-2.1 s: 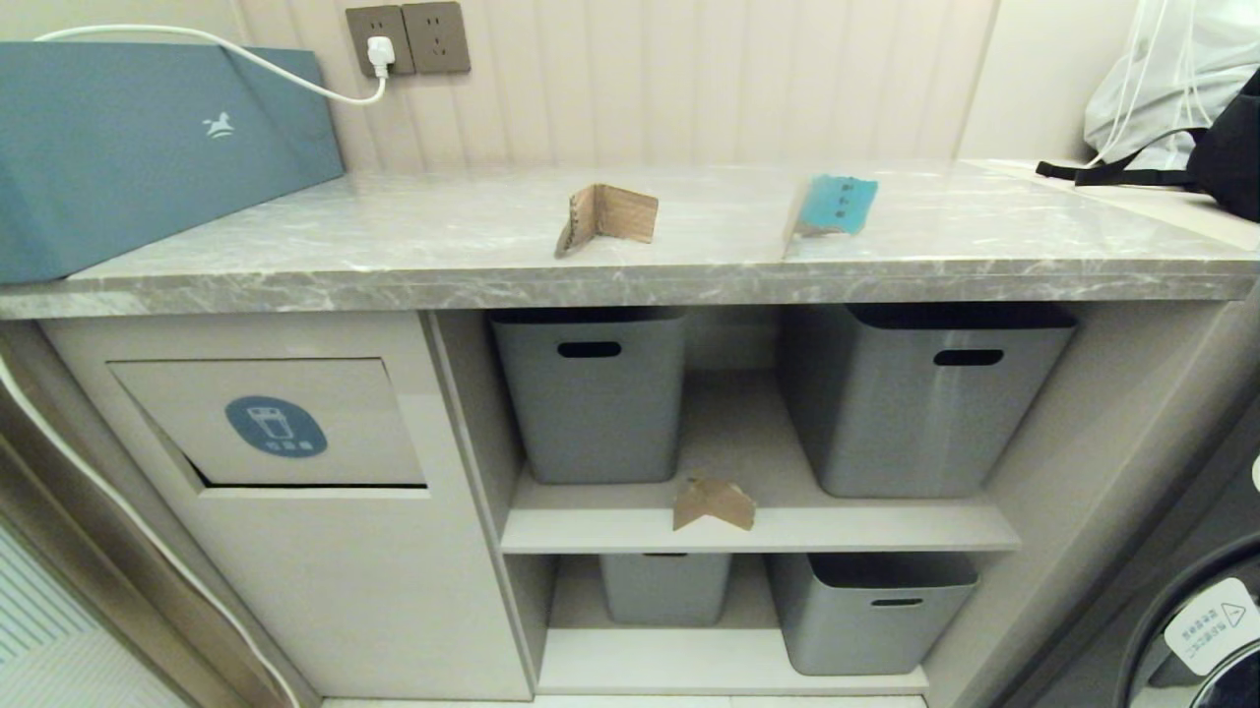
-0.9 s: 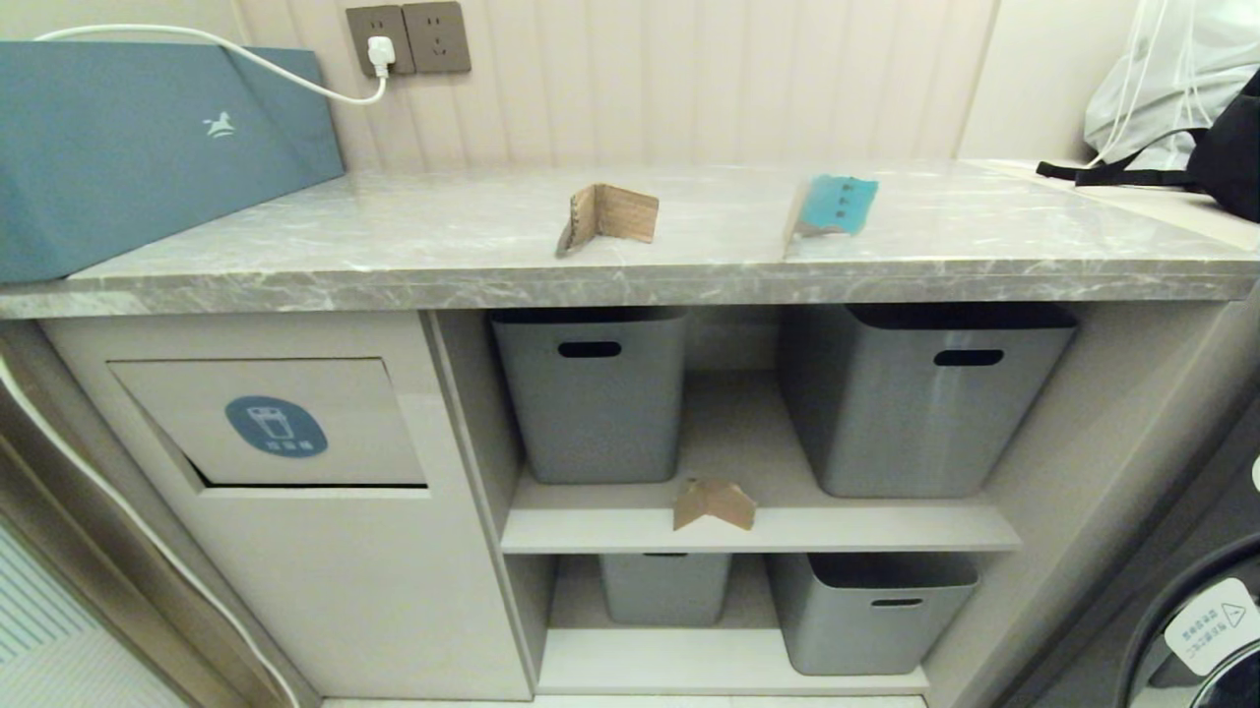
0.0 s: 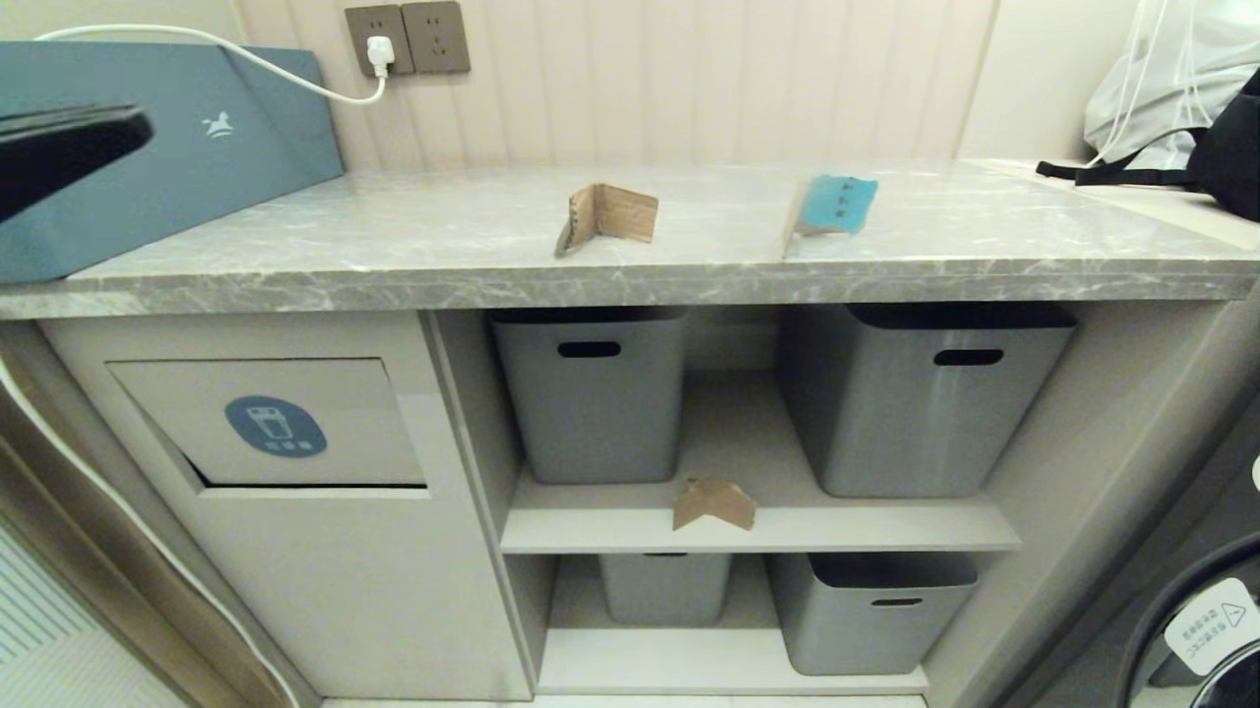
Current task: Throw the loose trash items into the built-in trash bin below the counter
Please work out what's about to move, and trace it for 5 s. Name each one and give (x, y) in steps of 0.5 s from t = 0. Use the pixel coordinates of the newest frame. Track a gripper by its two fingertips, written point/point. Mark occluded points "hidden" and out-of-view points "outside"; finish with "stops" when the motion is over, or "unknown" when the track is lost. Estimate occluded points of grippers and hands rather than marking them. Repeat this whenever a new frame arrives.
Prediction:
folded corrugated cardboard scrap: (606, 216) (606, 216) (606, 216) (606, 216) (606, 216) (606, 216) (602, 214) (508, 193) (315, 152) (91, 302) (67, 504)
robot's left gripper: (167, 124)/(171, 126) (419, 93)/(422, 94) (461, 179)/(503, 202) (498, 180)/(567, 220) (528, 173)/(605, 213) (553, 198)/(624, 235) (593, 214)/(596, 216) (577, 176)/(580, 178) (380, 134)/(385, 136) (61, 297)/(68, 299) (42, 523)/(48, 524)

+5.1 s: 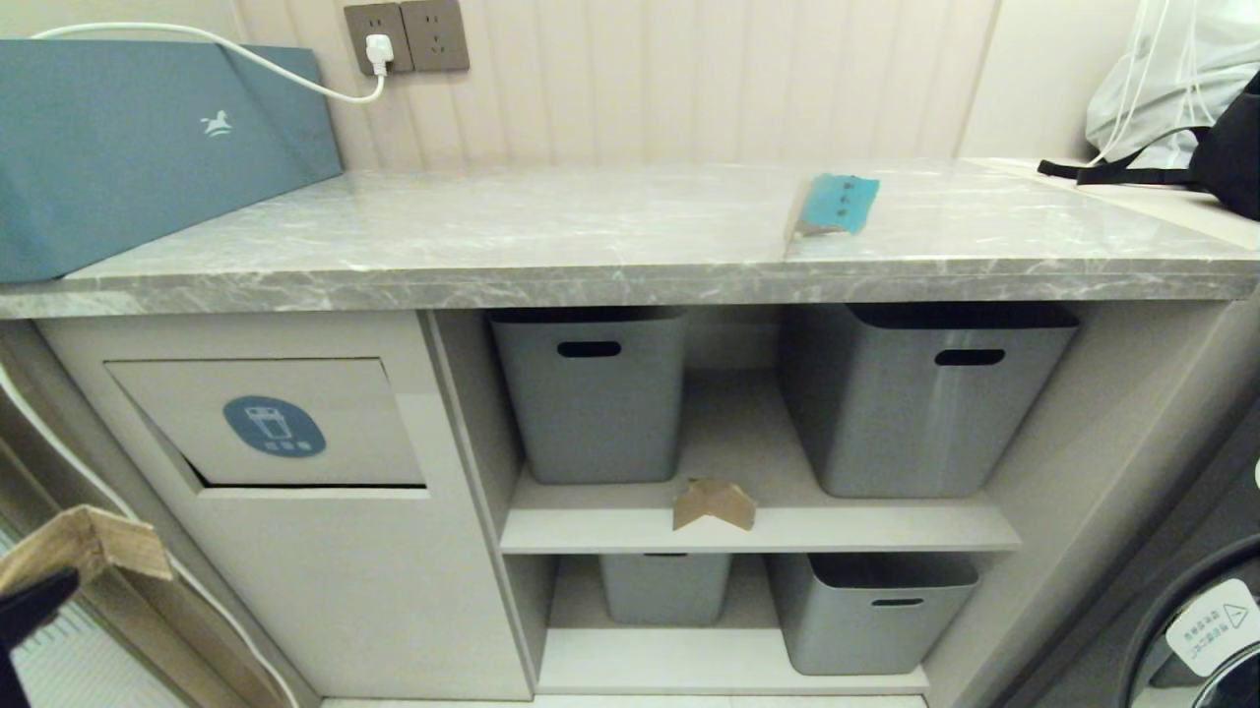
folded corrugated cardboard scrap: (75, 557) (126, 573) (174, 500) (224, 443) (274, 441) (293, 443) (304, 442) (314, 445) (321, 442) stops
trash bin flap with blue label: (268, 423) (268, 423) (268, 423) (268, 423) (268, 422) (270, 416) (275, 407) (280, 398) (281, 390) (281, 384) (280, 379)
robot's left gripper: (61, 562)/(68, 562) (125, 584)/(130, 583) (187, 538)/(190, 535) (231, 450)/(232, 446) (280, 471)/(280, 467) (300, 459)/(300, 455) (318, 449)/(318, 446) (324, 441)/(324, 438) (322, 457)/(325, 412) (320, 464)/(324, 400) (309, 473)/(328, 404)

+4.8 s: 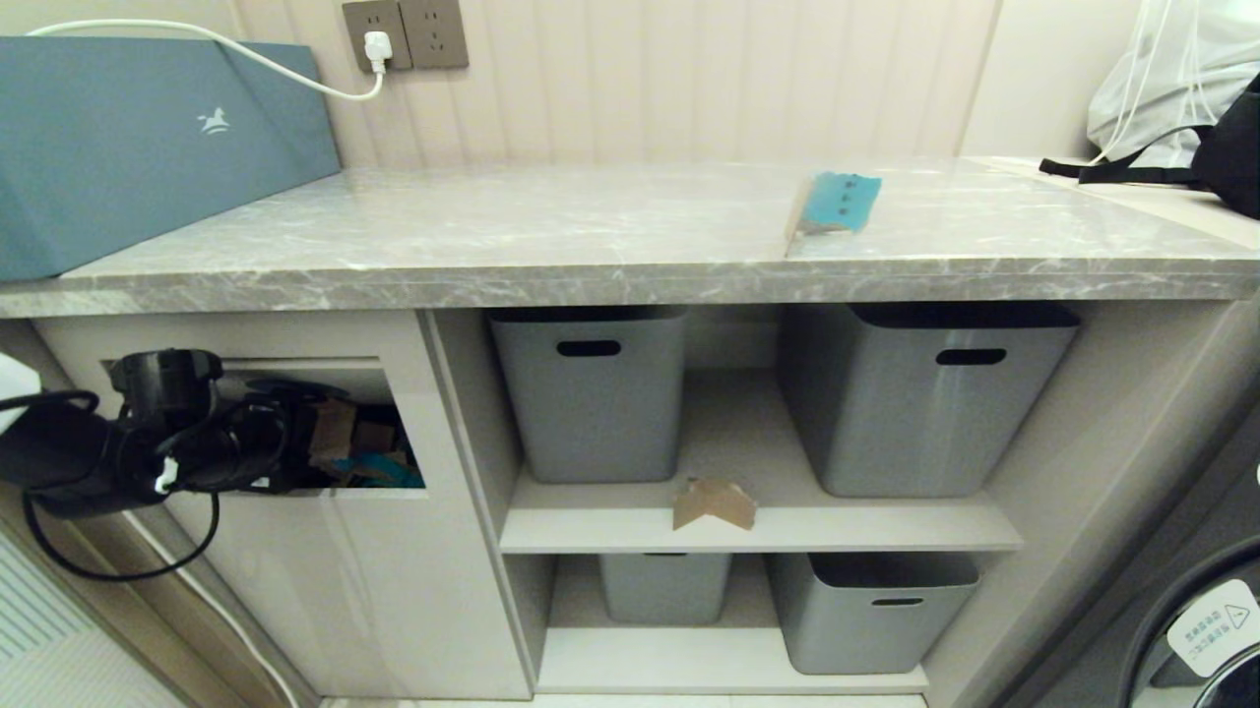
trash bin flap with blue label: (281, 382) (277, 374) (273, 367) (270, 360) (270, 358) (283, 393) (270, 420) stops
robot's left gripper: (317, 466)/(325, 397) (286, 476)/(325, 412) (253, 466)/(314, 414) (245, 430)/(323, 402) (252, 423)/(331, 395) (241, 443)/(324, 412) (223, 478)/(311, 439) (181, 509)/(282, 466) (145, 534)/(264, 513) (138, 545)/(246, 531) (174, 566)/(179, 566)

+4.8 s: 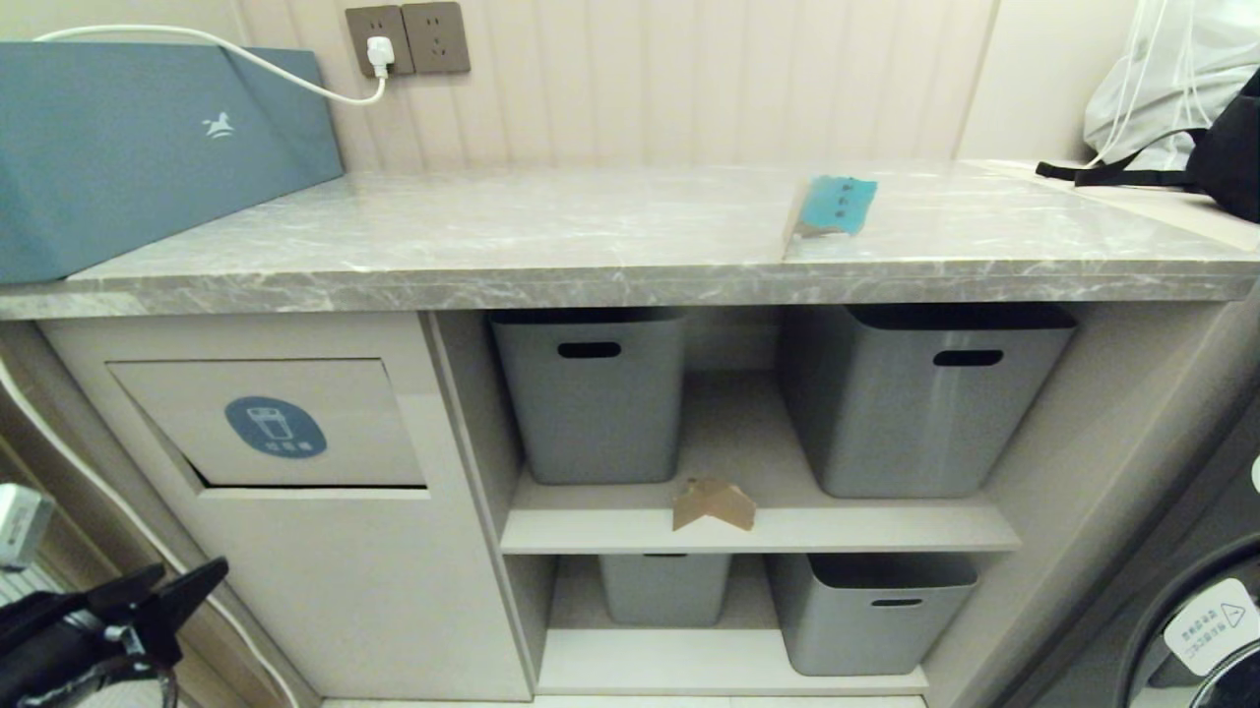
chevron-shaped brown cardboard scrap: (713, 503) (713, 503) (713, 503) (713, 503) (713, 503) (713, 503) (713, 503) (713, 503) (713, 503) (674, 503) (613, 507)
trash bin flap with blue label: (268, 423) (268, 423) (268, 423) (268, 423) (268, 423) (268, 423) (268, 423) (268, 423) (268, 423) (200, 448) (108, 496)
robot's left gripper: (157, 560)/(220, 554) (148, 599)/(153, 600) outside outside outside stops

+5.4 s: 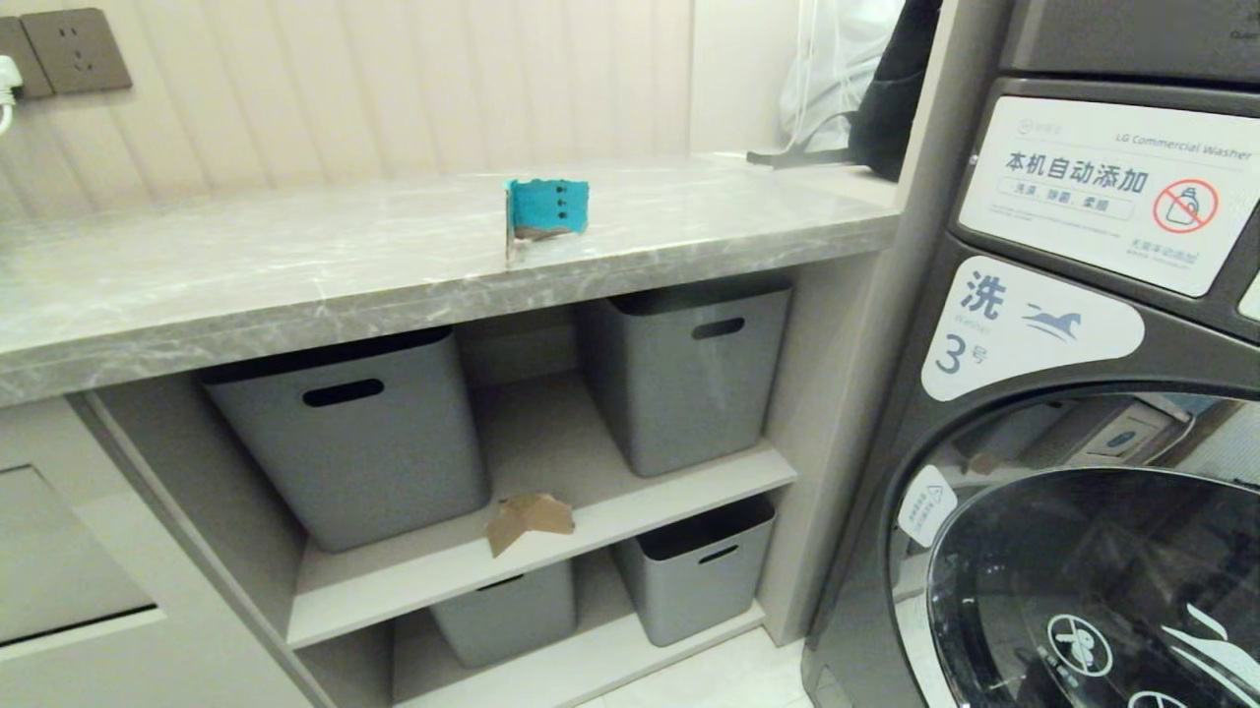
robot's left gripper: outside outside outside (298, 641)/(300, 644) (403, 608)/(406, 611) (434, 575)/(479, 605) (442, 538)/(507, 568) (471, 529)/(539, 556) (482, 519)/(552, 542) (487, 516)/(556, 536) (501, 515)/(548, 528)

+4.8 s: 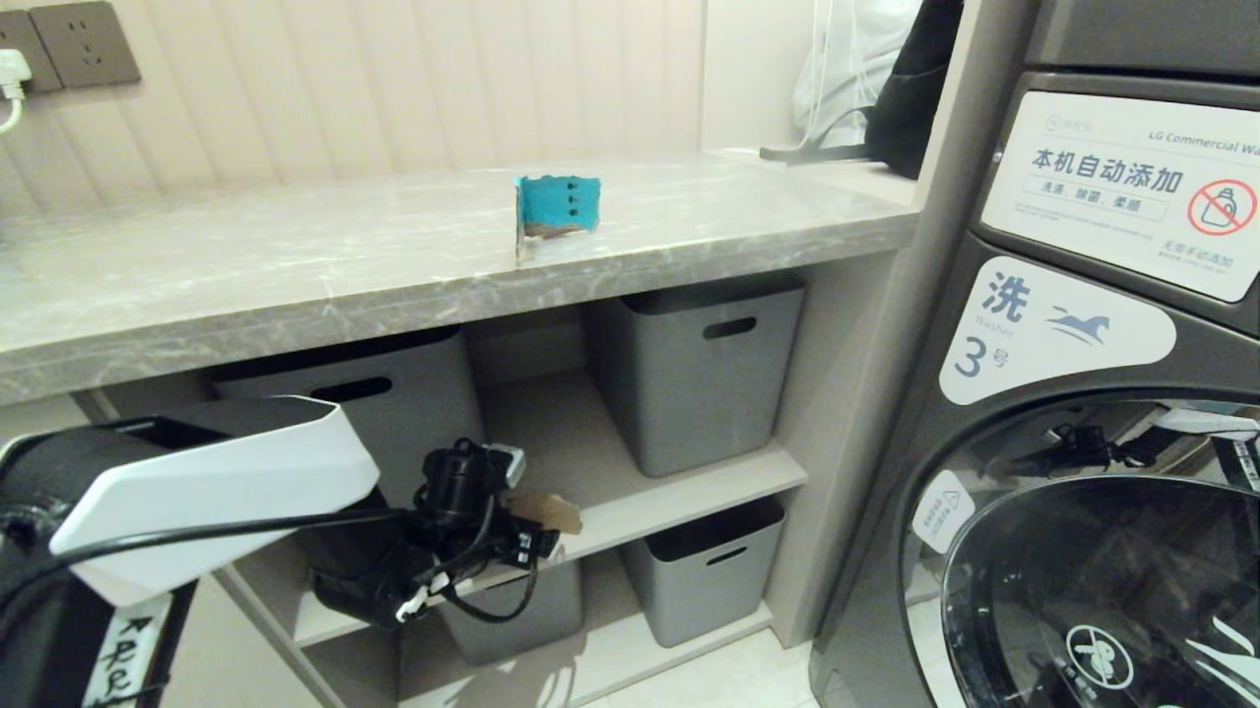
chevron-shaped brown cardboard scrap: (535, 519) (542, 509) (538, 505) (506, 494) (349, 524) (149, 567) (50, 592) (6, 597) (11, 577) (13, 549) (26, 553)
robot's left gripper: (491, 512)/(557, 531) (519, 517)/(534, 521) (525, 517)/(527, 518) (488, 498)/(490, 499) (317, 545)/(321, 547) (94, 609)/(100, 609) outside outside outside outside outside

